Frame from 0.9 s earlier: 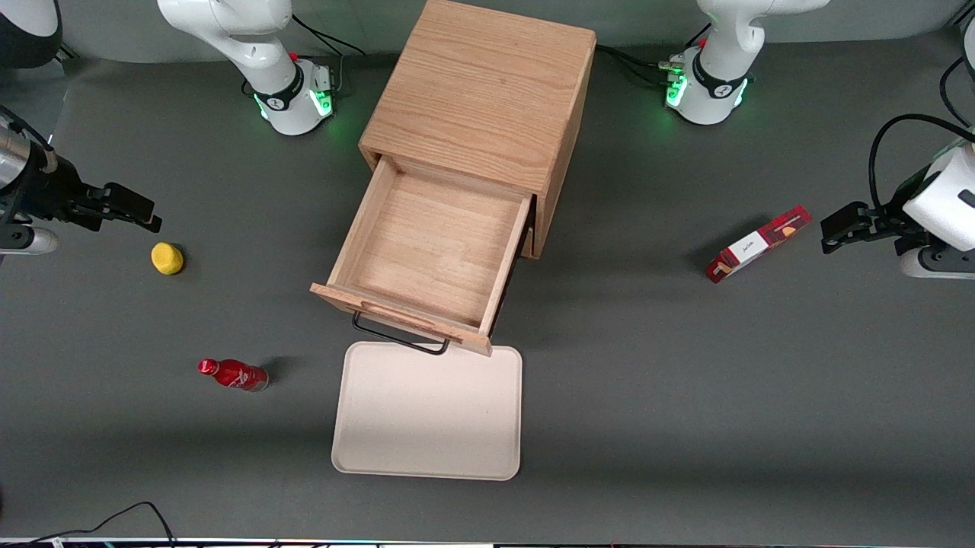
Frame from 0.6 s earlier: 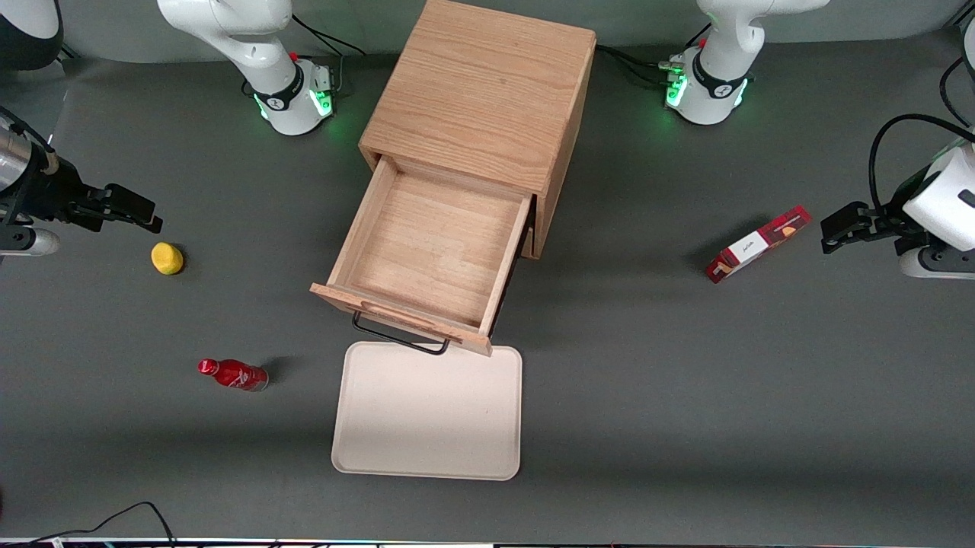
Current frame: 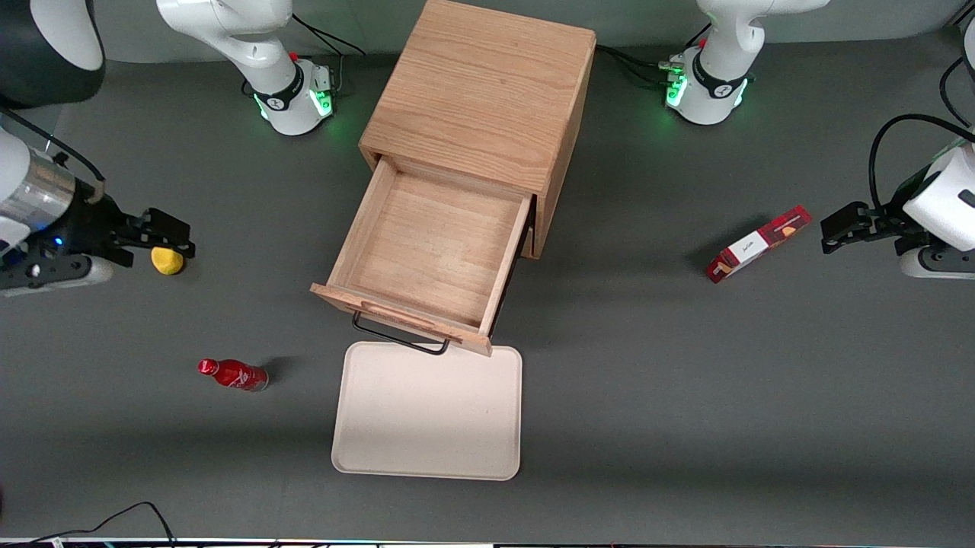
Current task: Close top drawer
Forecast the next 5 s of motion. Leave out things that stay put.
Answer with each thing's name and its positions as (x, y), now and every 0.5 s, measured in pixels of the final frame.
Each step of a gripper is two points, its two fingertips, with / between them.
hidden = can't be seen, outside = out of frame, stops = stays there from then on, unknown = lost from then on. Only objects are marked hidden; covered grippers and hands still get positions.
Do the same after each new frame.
wooden top drawer: (428, 250) (428, 250) (428, 250) (428, 250) (428, 250) (428, 250) (428, 249) (431, 245) (437, 228) (444, 210) (451, 192)
gripper: (136, 262)/(192, 253) (207, 336)/(259, 312) (284, 372)/(331, 339) (348, 380)/(383, 338) (353, 383)/(384, 339) (359, 380)/(389, 336) (367, 374)/(395, 331) (371, 369)/(398, 325) (378, 345)/(404, 301) (386, 326)/(410, 283) (397, 304)/(420, 260)

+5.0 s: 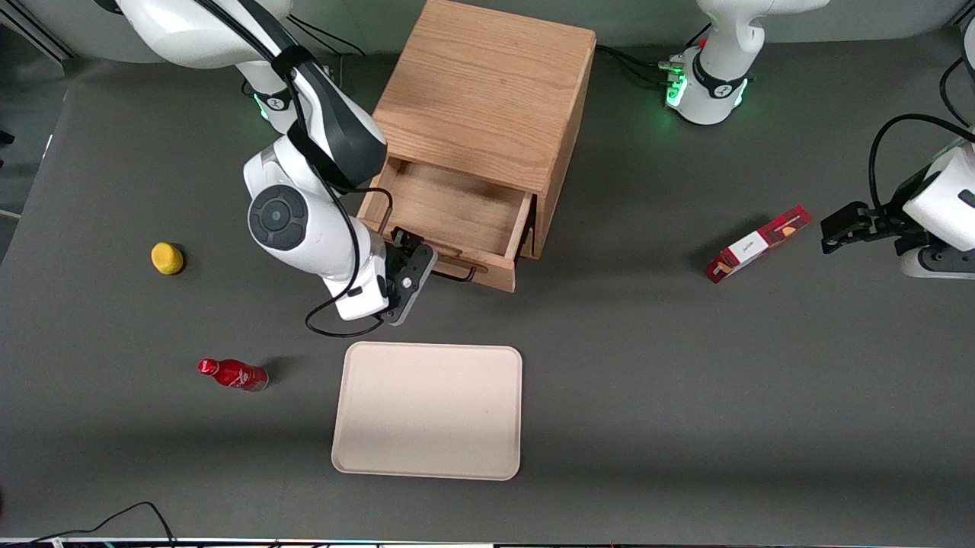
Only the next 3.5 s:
wooden top drawer: (451, 192) (460, 168) (469, 145) (471, 139) stops
gripper: (397, 304)/(421, 260) (415, 284)/(438, 242) (430, 262)/(452, 221) (432, 250)/(454, 209) (433, 247)/(455, 206) (427, 238)/(450, 196) (409, 230)/(436, 186) (309, 246)/(353, 212)

